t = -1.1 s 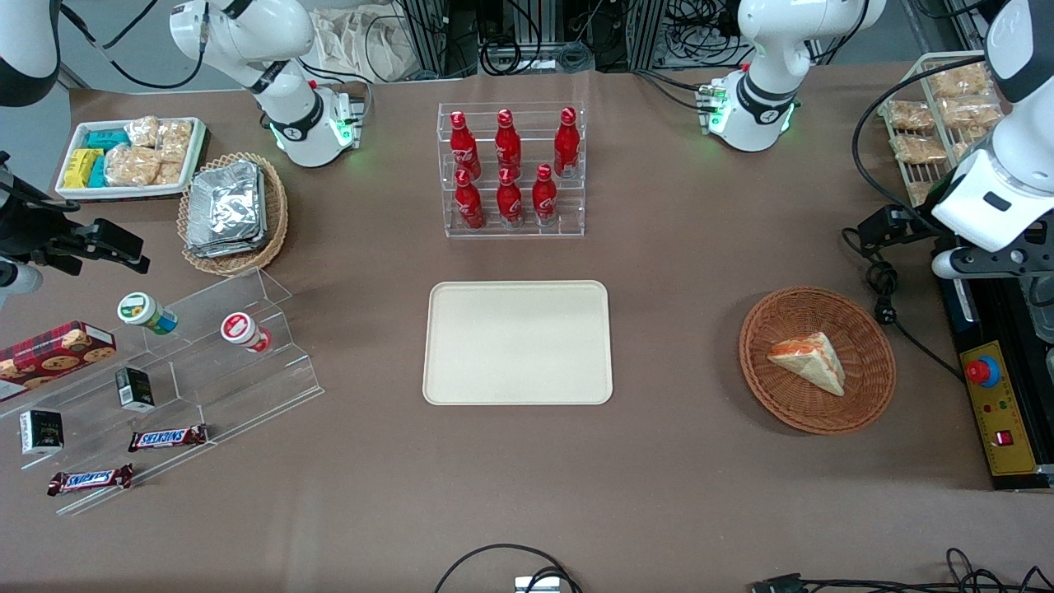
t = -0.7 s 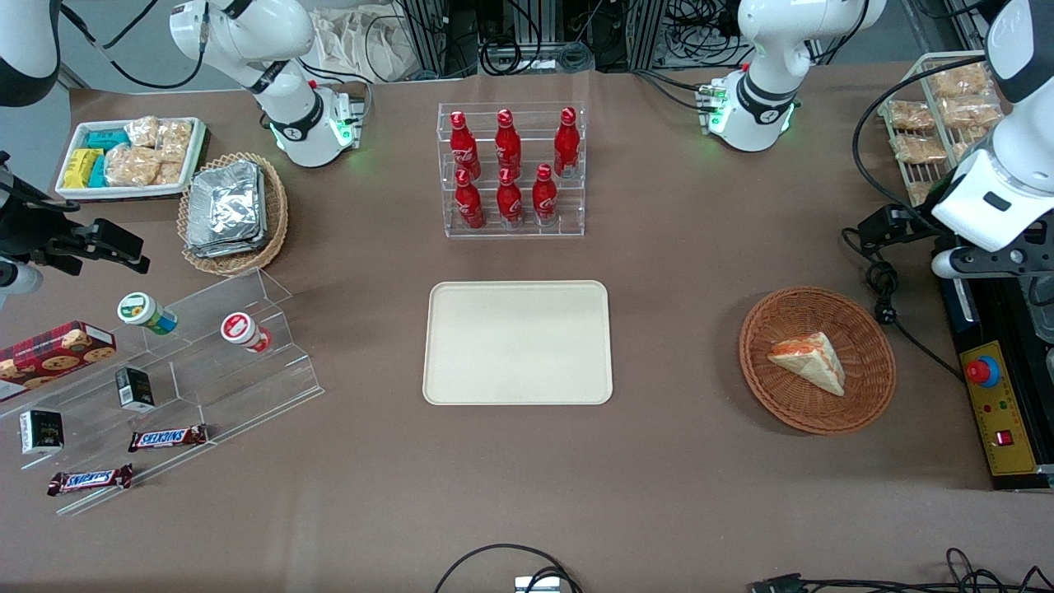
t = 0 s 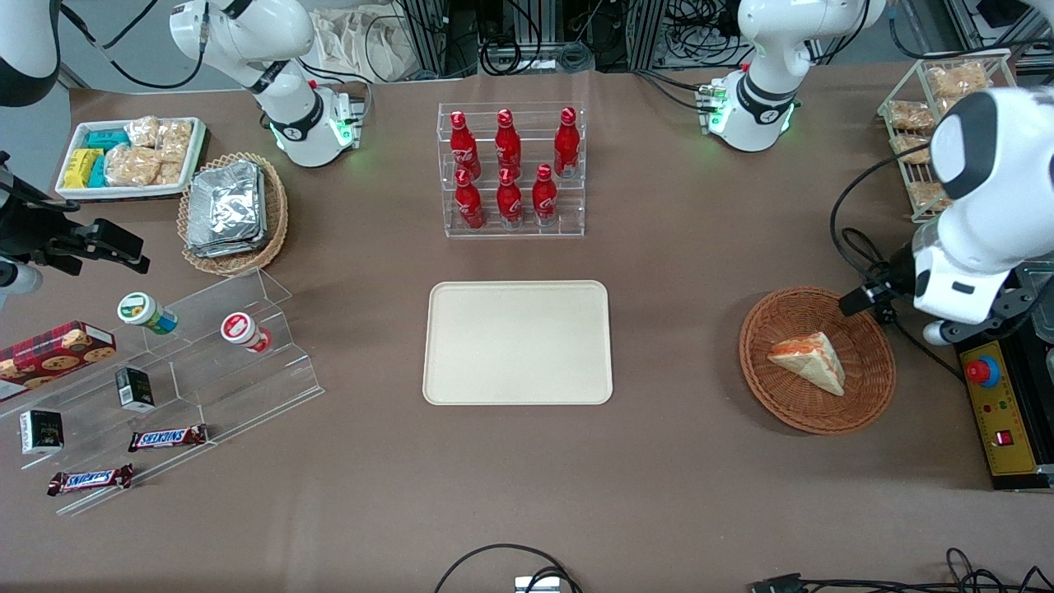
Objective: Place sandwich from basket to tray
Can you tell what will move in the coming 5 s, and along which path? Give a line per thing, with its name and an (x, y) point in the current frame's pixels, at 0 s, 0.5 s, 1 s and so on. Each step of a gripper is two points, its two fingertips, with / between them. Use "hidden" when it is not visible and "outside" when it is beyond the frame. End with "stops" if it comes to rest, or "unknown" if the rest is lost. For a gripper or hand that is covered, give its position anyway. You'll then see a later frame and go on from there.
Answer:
triangular sandwich: (810, 361) (810, 361) (810, 361) (811, 362) (810, 358) (799, 323) (682, 313) (618, 325) (586, 336) stops
gripper: (846, 308)/(896, 285) (818, 346)/(849, 312) (812, 366)/(836, 330) (806, 367)/(823, 339) (812, 360)/(816, 352) (810, 318)/(817, 312) (676, 278)/(685, 275) (587, 300)/(595, 299) (581, 316)/(589, 316) (562, 319)/(602, 318) (627, 323)/(682, 316)

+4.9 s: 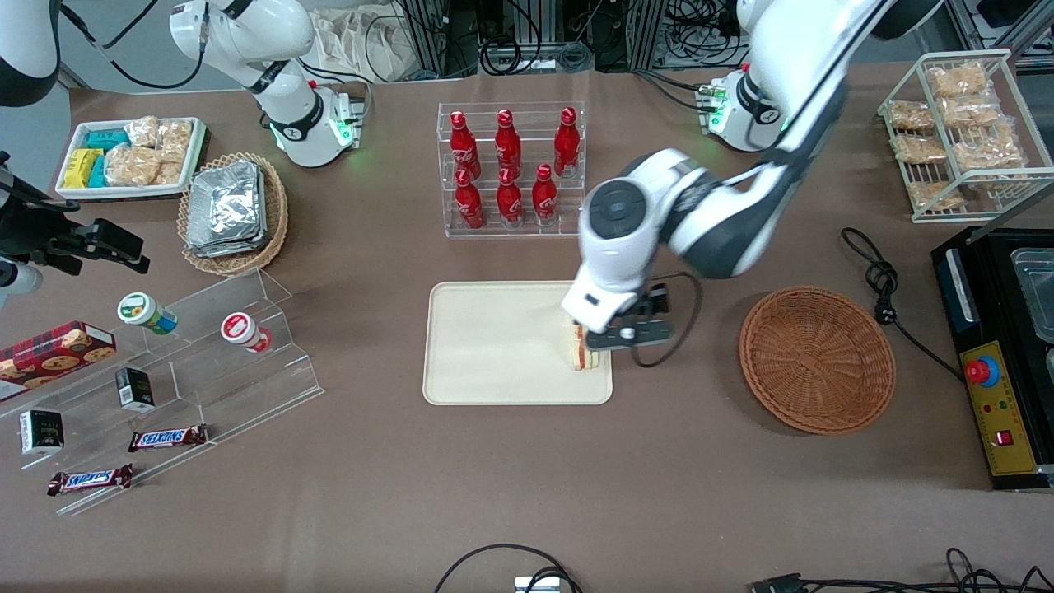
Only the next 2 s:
gripper: (596, 325)/(647, 318) (729, 307)/(790, 302) (842, 285)/(908, 285) (836, 273)/(903, 274) (835, 273)/(901, 273)

